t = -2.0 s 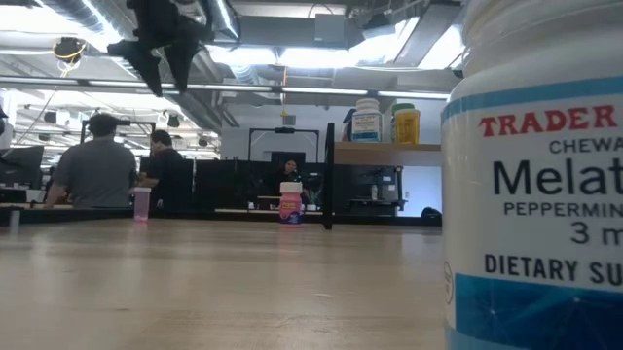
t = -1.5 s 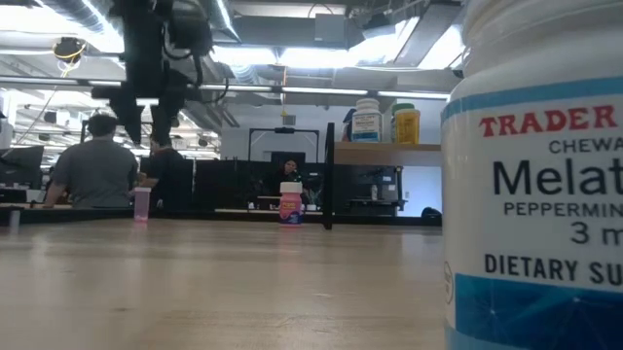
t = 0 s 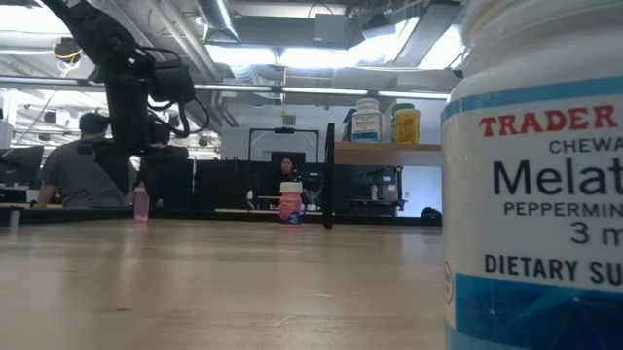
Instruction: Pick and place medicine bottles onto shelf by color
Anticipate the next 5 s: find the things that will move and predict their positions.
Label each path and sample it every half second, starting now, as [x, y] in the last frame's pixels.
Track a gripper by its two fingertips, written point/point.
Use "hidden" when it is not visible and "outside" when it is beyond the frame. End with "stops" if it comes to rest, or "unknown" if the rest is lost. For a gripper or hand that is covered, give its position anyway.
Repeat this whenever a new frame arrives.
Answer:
translucent pink vial: [142, 204] [142, 204] [149, 203] [191, 160] [247, 76] [316, 28] [360, 12] [371, 10] stops
robot's left gripper: [136, 185]/[157, 189] [143, 186]/[158, 188] [151, 187]/[159, 188] [194, 147]/[200, 145] [245, 58]/[250, 53] [317, 17]/[321, 11] outside outside outside outside [365, 2]/outside
robot's right gripper: outside outside outside outside outside outside outside [397, 6]/[394, 23] [366, 21]/[367, 34] [363, 19]/[364, 31] [363, 23]/[364, 29]

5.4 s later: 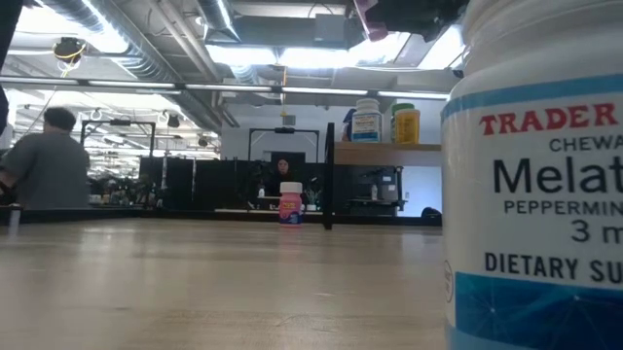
translucent pink vial: [369, 13] [369, 13] [369, 14] [369, 16] [375, 16] [397, 5] hidden hidden hidden hidden hidden
robot's left gripper: [364, 3]/outside [365, 2]/outside [366, 2]/outside [364, 8]/[368, 1] outside outside outside stops
robot's right gripper: [363, 23]/[364, 28] [363, 23]/[364, 28] [363, 23]/[364, 28] [364, 27]/[365, 32] [364, 30]/[366, 34] [406, 8]/[410, 12] [466, 22]/[474, 24] [491, 51]/[500, 54] [498, 98]/[508, 100] [500, 115]/[511, 117] [503, 130]/[513, 132]

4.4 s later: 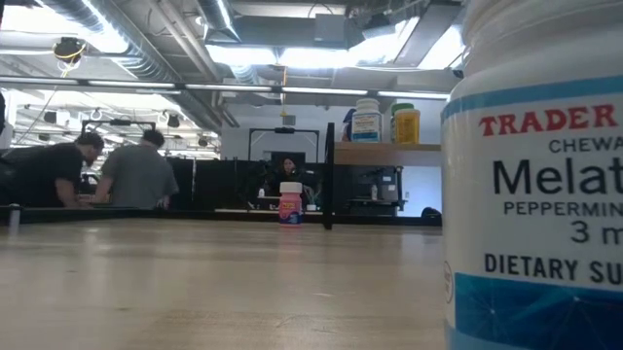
robot's right gripper: [500, 111]/[510, 114] [502, 128]/[512, 130] [504, 131]/[514, 132] [508, 133]/[519, 134] [511, 134]/[523, 134] [511, 134]/[523, 134] [508, 135]/[522, 136] [505, 135]/[525, 137] [496, 121]/[516, 121] [496, 115]/[517, 114] [501, 108]/[522, 108]

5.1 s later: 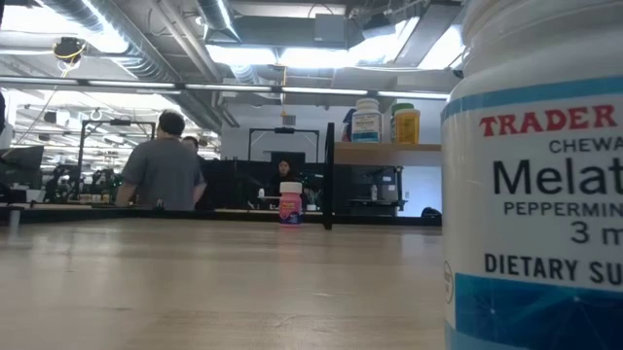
robot's left gripper: outside outside outside [279, 26]/[280, 20] [280, 78]/[279, 74] [279, 131]/[277, 129] [280, 144]/[278, 142] [285, 143]/[282, 140] stops
robot's right gripper: [503, 107]/[524, 107] [503, 96]/[524, 95] [504, 73]/[524, 71] [472, 39]/[486, 36] [473, 4]/outside outside [491, 7]/outside [508, 34]/[495, 42] [514, 33]/[497, 43] stops

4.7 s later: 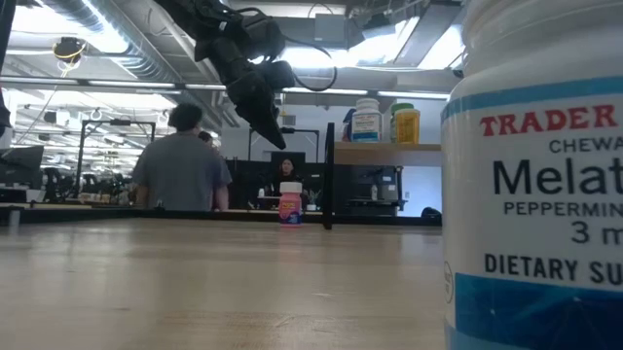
pink bottle with white cap: [291, 204] [291, 204] [291, 204] [291, 204] [291, 204] [291, 204] [291, 204] [291, 204] [282, 188] [270, 133] [298, 89]
robot's left gripper: [284, 143]/[282, 140] [282, 145]/[283, 140] [288, 168]/[285, 166] [292, 178]/[290, 179] [293, 177]/[292, 179] [290, 192]/[291, 193] [291, 191]/[291, 193] [290, 193]/[289, 195] [281, 176]/[280, 176] [270, 127]/[267, 124] [304, 69]/[300, 62]

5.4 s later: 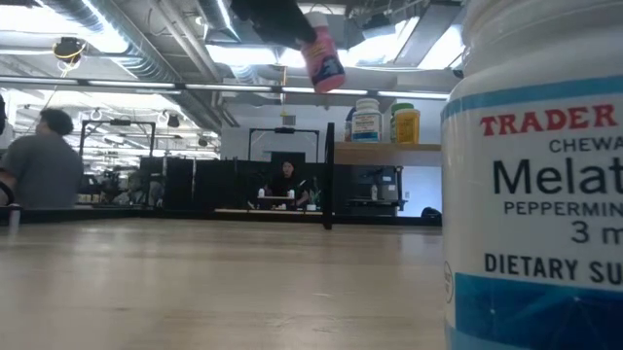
pink bottle with white cap: [320, 53] [332, 39] [341, 29] [340, 31] [338, 34] [336, 35] [335, 37] [345, 30] [354, 24] [395, 17] [442, 11]
robot's left gripper: [314, 52]/[312, 44] [325, 39]/[324, 30] [331, 30]/[331, 20] [331, 31]/[330, 21] [328, 30]/[326, 21] [326, 33]/[325, 26] [326, 35]/[327, 23] [322, 24]/[322, 12] outside outside outside
robot's right gripper: [514, 30]/[497, 41] [516, 35]/[493, 48] [455, 12]/[439, 36] [371, 21]/[364, 41] [325, 40]/[329, 55] [323, 50]/[327, 60] [322, 52]/[327, 62] [324, 56]/[328, 66] [337, 53]/[344, 59] outside/[410, 4] [447, 18]/[458, 20]

